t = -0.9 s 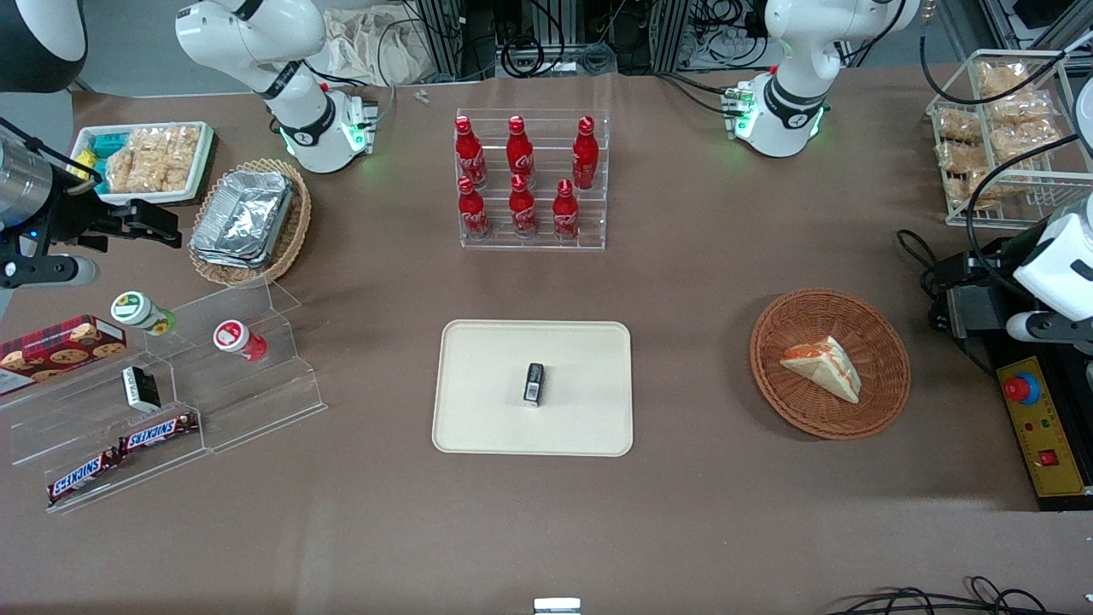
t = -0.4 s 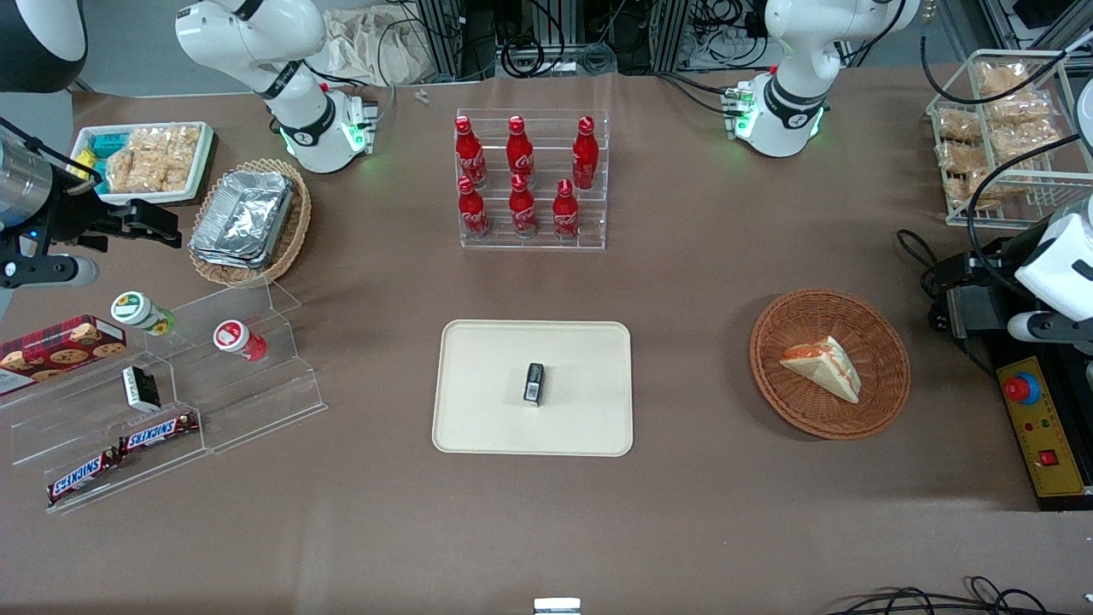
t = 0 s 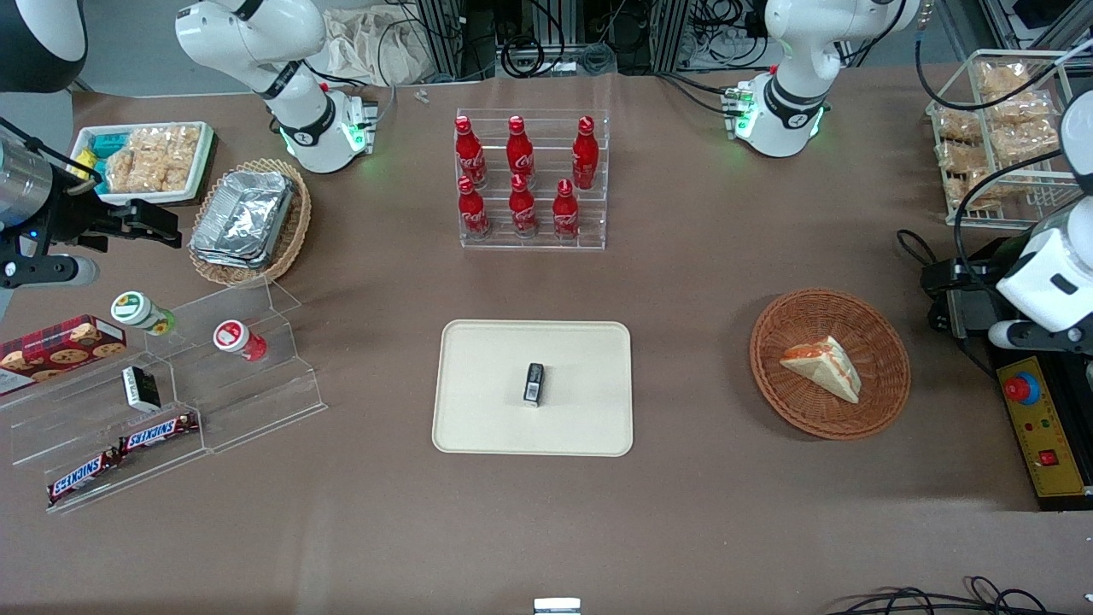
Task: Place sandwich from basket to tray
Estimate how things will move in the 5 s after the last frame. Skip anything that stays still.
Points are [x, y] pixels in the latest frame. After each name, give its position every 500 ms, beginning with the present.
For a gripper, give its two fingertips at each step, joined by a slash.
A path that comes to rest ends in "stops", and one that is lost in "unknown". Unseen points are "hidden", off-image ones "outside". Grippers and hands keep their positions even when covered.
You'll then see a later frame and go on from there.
wrapped triangular sandwich: [823, 367] [823, 367] [823, 367] [823, 367] [823, 367] [823, 367] [824, 365] [832, 350] [842, 329] [836, 307] [784, 294]
gripper: [926, 296]/[996, 297] [899, 310]/[962, 310] [876, 323]/[930, 315] [847, 352]/[885, 322] [841, 375]/[860, 334] [835, 378]/[849, 336] [830, 376]/[843, 339] [838, 363]/[841, 352] [858, 330]/[863, 321] [849, 297]/[856, 291] [789, 280]/[798, 277]

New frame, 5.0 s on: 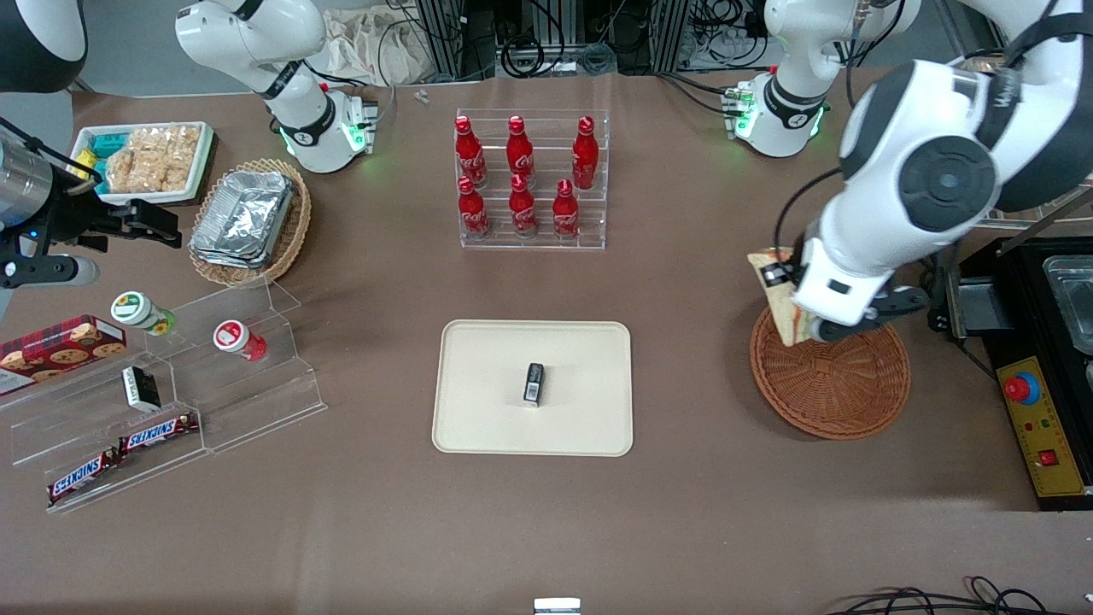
wrapped triangular sandwich: [782, 294] [708, 325] [635, 356] hidden hidden hidden [610, 374] stops
gripper: [787, 280]/[796, 276] [712, 301]/[722, 299] [638, 346]/[646, 345] [612, 359]/[620, 359] [612, 366]/[621, 366] [604, 367]/[629, 365] [612, 373]/[660, 365] [700, 325]/[757, 323] [845, 294]/[915, 299] [900, 284]/[973, 282] [916, 283]/[988, 279]

